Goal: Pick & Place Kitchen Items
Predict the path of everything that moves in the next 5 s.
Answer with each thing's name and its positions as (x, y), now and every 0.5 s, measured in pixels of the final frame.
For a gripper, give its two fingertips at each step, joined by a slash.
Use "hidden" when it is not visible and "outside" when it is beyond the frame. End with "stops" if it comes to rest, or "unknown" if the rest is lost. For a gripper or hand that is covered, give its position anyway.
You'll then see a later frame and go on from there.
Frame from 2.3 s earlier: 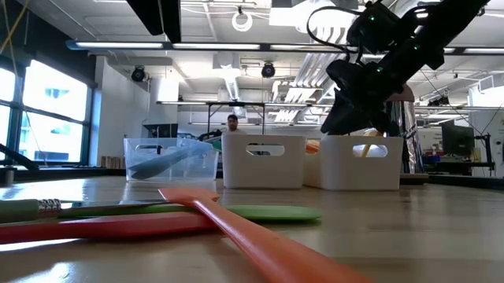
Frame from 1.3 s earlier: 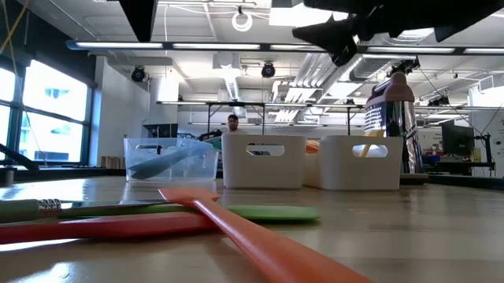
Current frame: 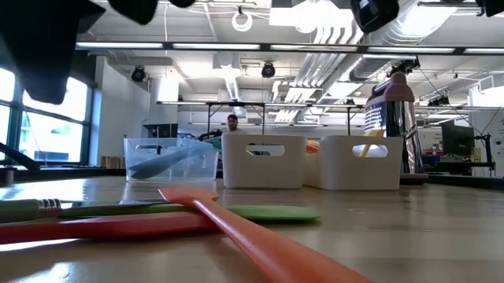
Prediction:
green-handled knife: (63, 208) (63, 208) (63, 208) (63, 208) (63, 208) (63, 208) (63, 208) (63, 208) (69, 203) (134, 101) (197, 2)
orange spatula: (260, 240) (260, 240) (260, 240) (260, 240) (260, 240) (260, 240) (260, 240) (260, 240) (275, 236) (328, 225) (330, 224)
red spatula: (110, 227) (110, 227) (110, 227) (110, 227) (110, 227) (110, 227) (110, 227) (110, 227) (121, 229) (128, 232) (130, 234)
robot's left gripper: (53, 96)/(137, 12) (3, 138)/(112, 87) outside/(76, 122) outside/(36, 214) outside outside outside/(40, 269) outside/(21, 258) (20, 247)/(29, 251) (101, 104)/(111, 99) outside

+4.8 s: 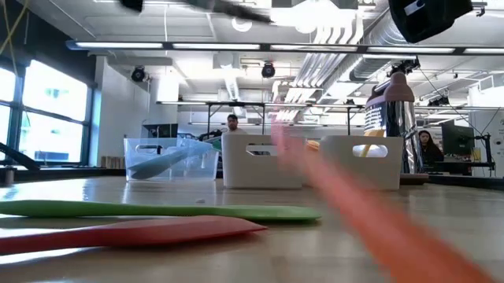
green-handled knife: (197, 2) hidden (232, 2) hidden (277, 3) (279, 3) (288, 5) (305, 17) (321, 35) (294, 72) (278, 98)
orange spatula: (374, 216) (264, 236) stops
robot's left gripper: (137, 11)/(146, 3) outside outside outside outside outside outside (272, 8)/(283, 8) outside outside outside
robot's right gripper: outside outside outside outside outside outside outside (313, 6)/(314, 6) (328, 38)/(328, 36) (282, 71)/(281, 69) (268, 106)/(267, 104)

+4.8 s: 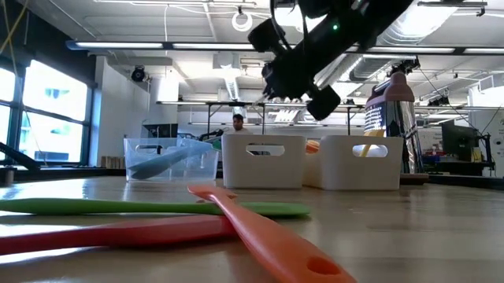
green-handled knife: (277, 88) (278, 112) (274, 127) (271, 142) (268, 155) (267, 157) stops
orange spatula: (266, 237) (266, 237) (266, 237) (266, 237) (266, 237) (266, 237) (266, 237) (266, 237) (266, 237) (266, 237) (284, 237)
robot's left gripper: outside outside outside outside outside outside outside outside outside (245, 63)/(209, 60) (245, 150)/(205, 150)
robot's right gripper: (268, 93)/(267, 91) (275, 115)/(274, 114) (280, 125)/(277, 123) (280, 131)/(277, 129) (279, 134)/(272, 128) (268, 118)/(258, 104) (277, 48)/(275, 32) outside outside outside outside

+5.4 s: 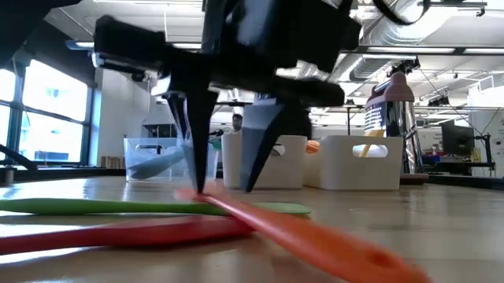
orange spatula: (301, 237) (299, 231) (315, 219) (288, 169) hidden hidden hidden hidden hidden hidden hidden
robot's left gripper: (239, 188)/(196, 189) (232, 211)/(189, 209) (218, 212)/(213, 212) (211, 170)/(208, 170) outside outside outside outside outside outside outside

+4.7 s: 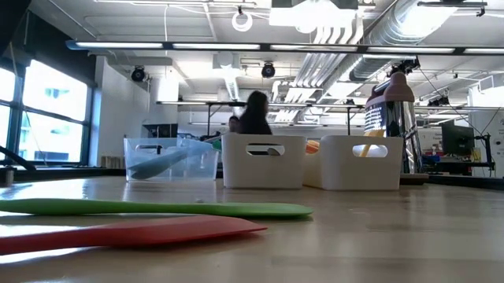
orange spatula: hidden hidden (403, 3) (375, 16) (341, 59) (339, 114) (344, 142) (345, 149) stops
robot's left gripper: outside outside (230, 1)/outside outside outside outside outside outside outside outside outside
robot's right gripper: outside outside outside (341, 0)/(341, 1) (320, 58)/(320, 58) (325, 118)/(325, 118) (328, 147)/(330, 148) (325, 145)/(332, 150) (326, 125)/(336, 131) (330, 95)/(338, 104) (338, 47)/(339, 65)

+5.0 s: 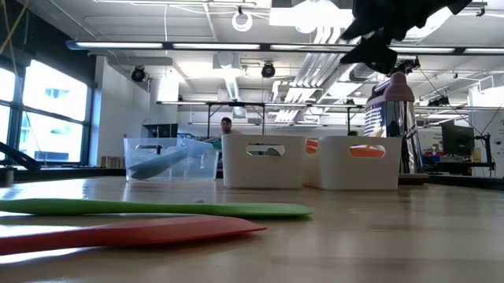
robot's left gripper: outside (171, 122)/(157, 121) (226, 157)/(217, 155) (239, 155)/(234, 154) (223, 195)/(217, 197) (235, 199)/(231, 204) (239, 229)/(236, 237) (233, 249)/(231, 258) (235, 257)/(233, 266) (233, 260)/(233, 265) (230, 263)/(230, 269)
robot's right gripper: (339, 44)/(339, 63) outside outside outside outside outside outside outside outside outside outside

